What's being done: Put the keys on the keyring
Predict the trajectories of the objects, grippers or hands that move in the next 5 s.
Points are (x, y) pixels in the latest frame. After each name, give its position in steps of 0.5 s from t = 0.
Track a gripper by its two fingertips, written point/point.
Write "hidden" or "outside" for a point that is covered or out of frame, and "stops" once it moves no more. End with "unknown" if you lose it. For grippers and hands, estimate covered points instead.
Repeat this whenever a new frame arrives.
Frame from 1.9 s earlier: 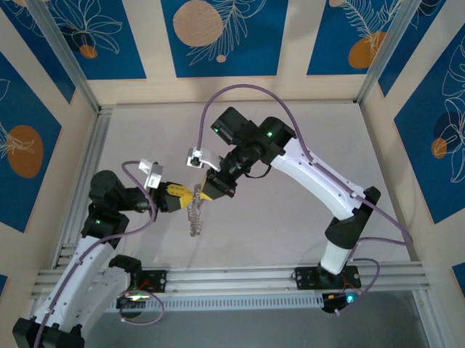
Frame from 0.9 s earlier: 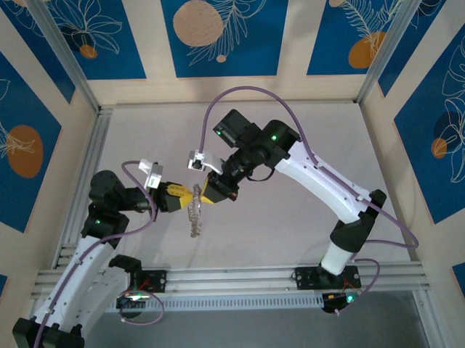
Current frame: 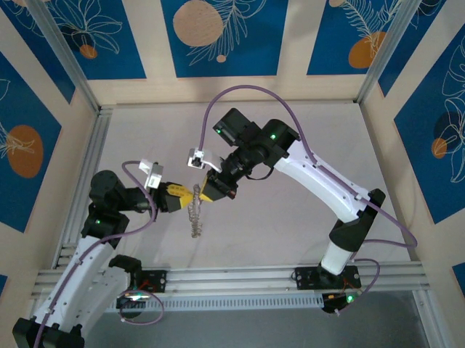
robot's right gripper: (202, 197)/(202, 197) (203, 198)/(203, 198) (203, 197)/(203, 197) (203, 198)/(203, 198) (203, 198)/(203, 198) (203, 200)/(203, 200) (204, 201)/(204, 201) (211, 201)/(211, 201) (211, 200)/(211, 200) (208, 199)/(208, 199) (206, 197)/(206, 197)

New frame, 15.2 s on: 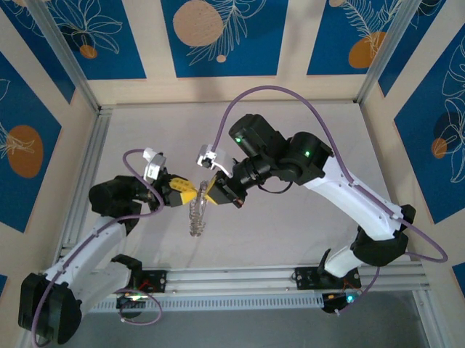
metal ring plate with keyrings: (198, 209) (206, 200) (210, 206) (200, 215) (199, 213) (201, 213) stops
key with pale purple tag: (204, 202) (224, 197) (239, 193) (242, 197) (245, 189) (243, 192) (247, 197) (252, 197) (255, 196) stops
robot's left gripper: (196, 193)/(196, 193) (203, 182)/(203, 182) (211, 190)/(211, 190) (216, 196)/(216, 196) (217, 193)/(219, 194) (214, 193)/(221, 196) (218, 213)/(224, 219) (217, 211)/(222, 219) (221, 209)/(224, 213) (222, 206)/(226, 212) (219, 210)/(223, 217)
robot's right gripper: (207, 197)/(207, 197) (228, 194)/(228, 194) (242, 191)/(242, 191) (248, 193)/(248, 193) (247, 188)/(247, 188) (245, 191)/(246, 191) (251, 195)/(251, 195) (255, 195)/(255, 195) (257, 194)/(257, 194) stops

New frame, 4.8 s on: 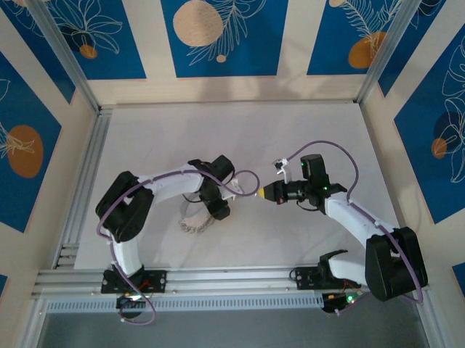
metal ring plate with keyrings: (202, 212) (205, 209) (211, 211) (215, 211) (216, 211) (216, 212) (216, 211) (217, 210) (215, 206) (213, 202) (223, 211)
key with pale purple tag: (257, 194) (257, 194) (257, 196) (259, 197) (259, 199) (260, 201) (262, 200) (265, 198) (269, 196) (269, 196) (266, 199)
robot's left gripper: (220, 209)/(224, 216) (220, 209)/(224, 216) (230, 205)/(233, 209) (224, 203)/(227, 209) (222, 210)/(226, 218) (225, 218)/(228, 226) (225, 227)/(227, 233) (228, 227)/(228, 231) (227, 223)/(227, 223) (228, 208)/(228, 208) (231, 214)/(231, 214)
robot's right gripper: (260, 192)/(260, 192) (260, 192)/(260, 192) (261, 192)/(261, 192) (262, 194)/(262, 194) (263, 197)/(263, 197) (264, 199)/(264, 199) (265, 197)/(265, 197) (269, 196)/(270, 195) stops

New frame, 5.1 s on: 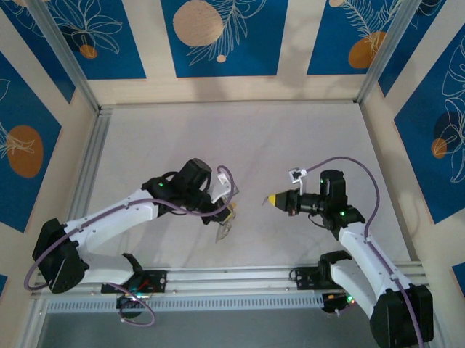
metal ring plate with keyrings: (225, 214) (224, 213) (225, 212) (224, 215) (227, 219) (230, 223) stops
key with pale purple tag: (265, 200) (256, 207) (250, 216) (253, 220) (254, 222) (255, 224) stops
robot's left gripper: (231, 213)/(231, 213) (233, 209)/(233, 209) (235, 205)/(235, 205) (231, 209)/(231, 209) (231, 212)/(231, 212) (232, 213)/(232, 213) (232, 214)/(232, 214) (233, 212)/(234, 215) (228, 205)/(228, 212) (229, 206)/(229, 212) (231, 205)/(231, 205)
robot's right gripper: (269, 198)/(269, 198) (259, 206)/(259, 206) (255, 211)/(255, 211) (255, 217)/(256, 217) (246, 210)/(251, 204) (238, 217)/(239, 211) (233, 218)/(233, 216) (235, 216)/(235, 216) (236, 214)/(236, 213) (235, 207)/(235, 207) (234, 205)/(234, 205)

